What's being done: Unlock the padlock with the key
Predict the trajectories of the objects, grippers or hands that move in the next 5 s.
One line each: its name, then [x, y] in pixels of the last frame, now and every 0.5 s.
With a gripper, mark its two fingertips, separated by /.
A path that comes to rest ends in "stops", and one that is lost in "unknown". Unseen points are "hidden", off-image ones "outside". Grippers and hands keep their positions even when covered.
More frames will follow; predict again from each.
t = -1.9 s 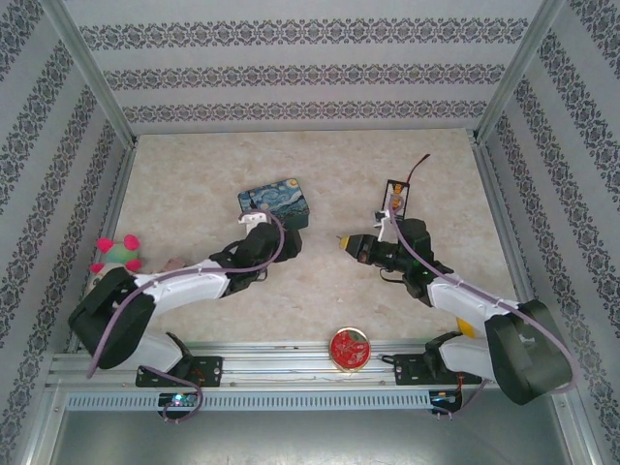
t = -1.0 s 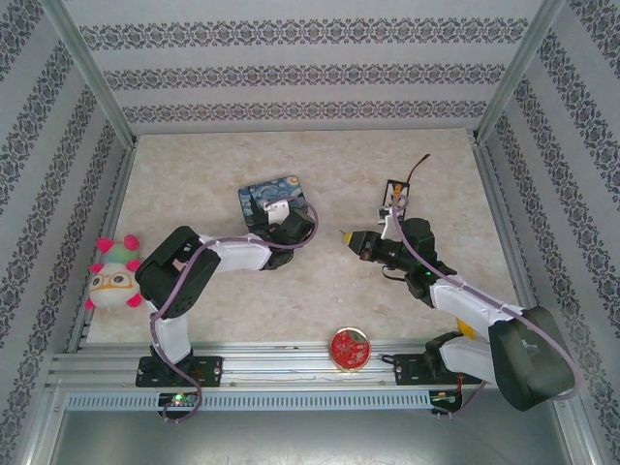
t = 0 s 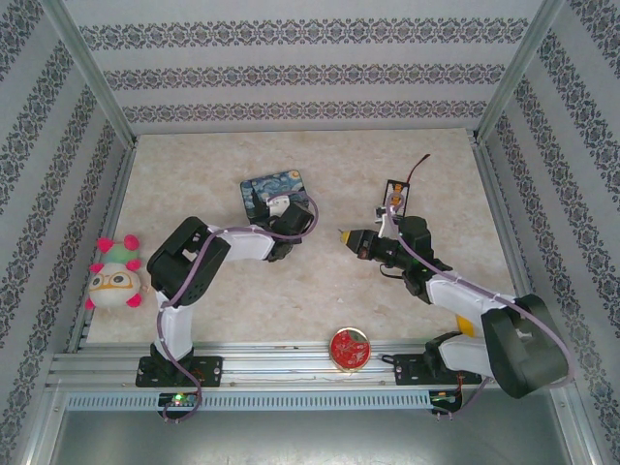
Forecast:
blue Starry Night tin box: [274, 199] [285, 205] [289, 210] [289, 208] [289, 206] stops
small metal key: [341, 232] [329, 240] [322, 253] [318, 249] [316, 241] stops
robot's left gripper: [278, 227]/[285, 227] [298, 233]/[305, 231] [306, 239]/[312, 235] [309, 236]/[314, 231] [310, 233]/[314, 228] stops
robot's right gripper: [343, 236]/[344, 236] [330, 244]/[331, 244] [325, 257]/[326, 257] [322, 253]/[322, 253] [318, 245]/[319, 244] stops

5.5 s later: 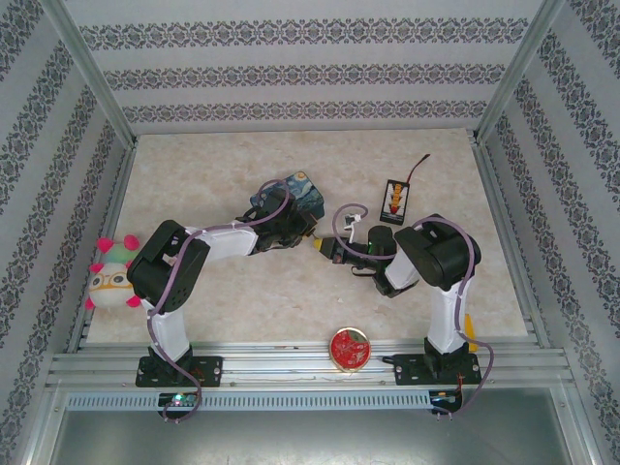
robot's right gripper: [317, 242]/[317, 242] [315, 242]/[316, 242] [313, 242]/[313, 242] [313, 241]/[313, 241] [313, 240]/[316, 241] [325, 243]/[331, 245] [334, 245]/[337, 246] [324, 244]/[327, 245] [319, 239]/[323, 240] stops

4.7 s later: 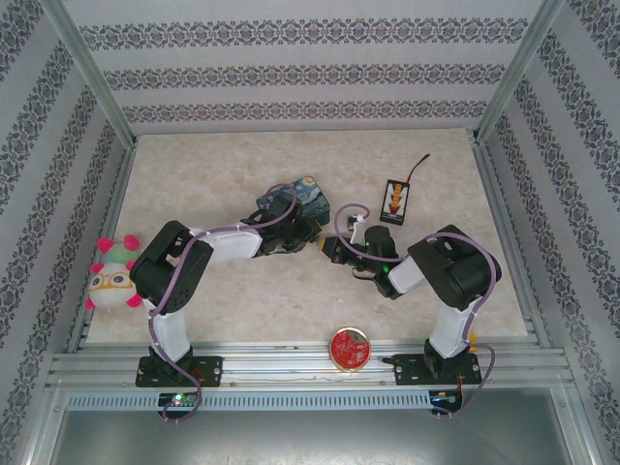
small metal key: [318, 239] [315, 239] [312, 238] [311, 237] [310, 236] [310, 234] [304, 230] [300, 234] [300, 243] stops
small brass padlock: [314, 233] [311, 233] [308, 232] [306, 230] [305, 227] [303, 226] [299, 223] [296, 225] [295, 232] stops
robot's left gripper: [313, 237]/[318, 232] [306, 242]/[323, 226] [296, 238]/[310, 226] [299, 233]/[307, 226] [301, 230]/[305, 225] [302, 228]/[303, 227] [296, 227]/[297, 226] [294, 227]/[295, 227] [292, 235]/[293, 235] stops
robot's right gripper: [320, 242]/[321, 242] [317, 242]/[317, 242] [315, 241]/[316, 241] [313, 238]/[313, 238] [311, 235]/[311, 236] [311, 236]/[311, 236] [317, 240]/[320, 243] [314, 248]/[320, 248] [321, 253]/[327, 253] [312, 258]/[318, 256] [300, 252]/[307, 249]

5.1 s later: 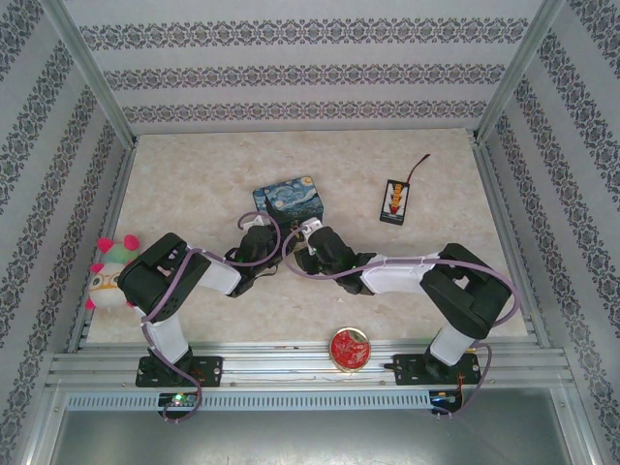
robot's left gripper: [294, 236]/[295, 235] [295, 236]/[296, 236] [297, 238]/[298, 237] [297, 238]/[297, 238] [297, 240]/[297, 240] [296, 244]/[301, 238] [288, 243]/[298, 231] [277, 237]/[286, 225] [280, 238]/[286, 230] [287, 235]/[288, 233] [286, 236]/[287, 235]
robot's right gripper: [299, 252]/[306, 249] [297, 252]/[305, 247] [300, 252]/[304, 249] [302, 251]/[303, 251] [301, 254]/[302, 254] [302, 247]/[302, 246] [300, 242]/[300, 242] [295, 243]/[295, 243] [292, 246]/[293, 246] [294, 252]/[296, 252] [298, 254]/[303, 251]

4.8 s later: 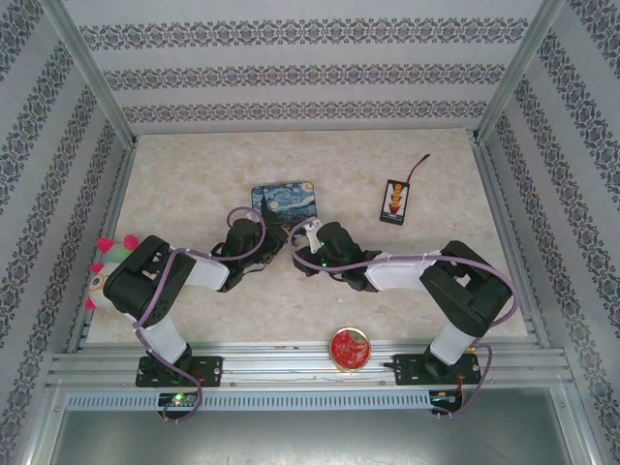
robot's right gripper: [294, 254]/[299, 252] [294, 248]/[300, 244] [293, 250]/[298, 246] [291, 250]/[296, 246] [297, 248]/[302, 245] [292, 255]/[297, 250] [291, 255]/[296, 250] [289, 257]/[295, 251] [287, 254]/[292, 249] [290, 248]/[291, 247] [292, 239]/[292, 239]

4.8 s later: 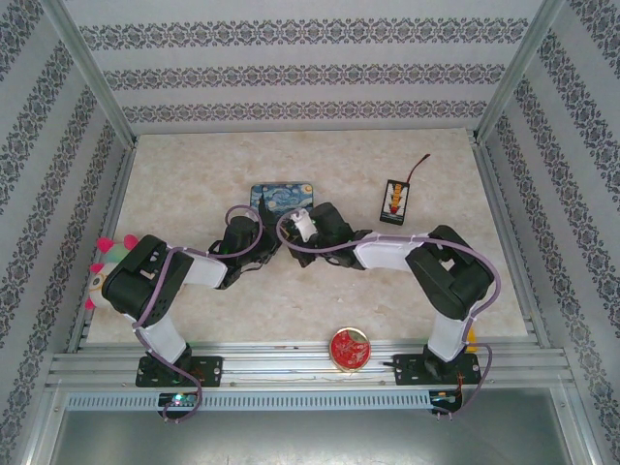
small brass padlock: [285, 232] [286, 232] [288, 234] [287, 233] hidden hidden [289, 231] [290, 231] [290, 231] [291, 230] [298, 223]
robot's left gripper: [286, 236]/[286, 235] [287, 237]/[288, 236] [288, 237]/[289, 236] [289, 237]/[290, 236] [289, 237]/[290, 236] [289, 237]/[290, 236] [289, 238]/[291, 234] [283, 241]/[297, 221] [246, 212]/[272, 200] [238, 214]/[266, 205] [254, 218]/[270, 214]
robot's right gripper: [290, 246]/[291, 246] [293, 238]/[293, 238] [293, 249]/[298, 245] [293, 252]/[299, 246] [292, 251]/[298, 246] [296, 251]/[297, 250] [296, 249]/[296, 249] [295, 245]/[296, 245] [292, 243]/[293, 243] [294, 243]/[295, 243] [304, 235]/[304, 235]

